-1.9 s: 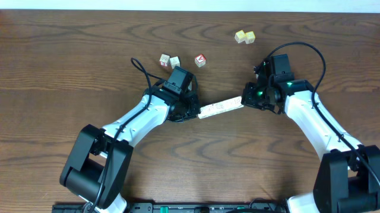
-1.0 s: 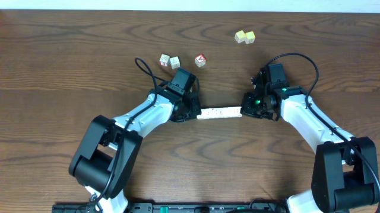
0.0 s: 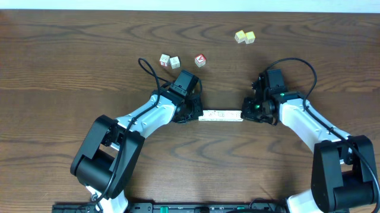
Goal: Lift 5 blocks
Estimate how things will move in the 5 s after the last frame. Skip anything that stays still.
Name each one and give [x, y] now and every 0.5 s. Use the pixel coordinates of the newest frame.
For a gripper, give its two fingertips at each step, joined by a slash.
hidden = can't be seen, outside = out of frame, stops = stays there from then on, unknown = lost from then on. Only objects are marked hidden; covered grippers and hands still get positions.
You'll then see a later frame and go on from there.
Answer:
robot's left gripper: [198, 114]/[199, 114] [199, 115]/[199, 114] [200, 116]/[201, 116] [200, 116]/[201, 116] [200, 114]/[201, 114] [197, 116]/[198, 115] [196, 117]/[197, 116] [191, 118]/[191, 118] [178, 116]/[182, 115] [145, 113]/[166, 106] [141, 114]/[163, 107]
robot's right gripper: [242, 114]/[242, 114] [243, 112]/[243, 112] [245, 111]/[245, 111] [245, 114]/[245, 114] [245, 114]/[245, 114] [243, 115]/[243, 115] [242, 115]/[242, 115] [241, 118]/[241, 118] [252, 116]/[253, 116] [255, 120]/[279, 124] [239, 138]/[271, 137]

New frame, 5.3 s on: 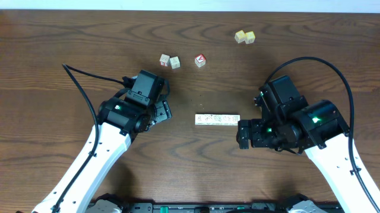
robot's right gripper: [237, 138]/[270, 138] [234, 134]/[266, 133] [232, 112]/[258, 103] [243, 127]/[269, 111] [251, 127]/[280, 114] [262, 124]/[292, 119] [265, 124]/[297, 119] [270, 122]/[303, 120] stops

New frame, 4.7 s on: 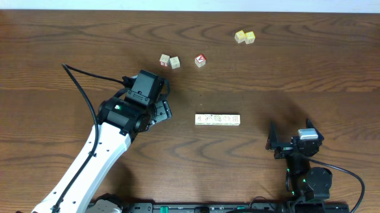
robot's left gripper: [141, 114]/[163, 106] [141, 114]/[163, 106] [140, 116]/[162, 108] [142, 108]/[166, 106] [132, 112]/[154, 116] [116, 121]/[139, 125] [114, 121]/[138, 125] [113, 119]/[137, 123] [111, 117]/[135, 120] [113, 119]/[136, 123] [113, 120]/[136, 123]

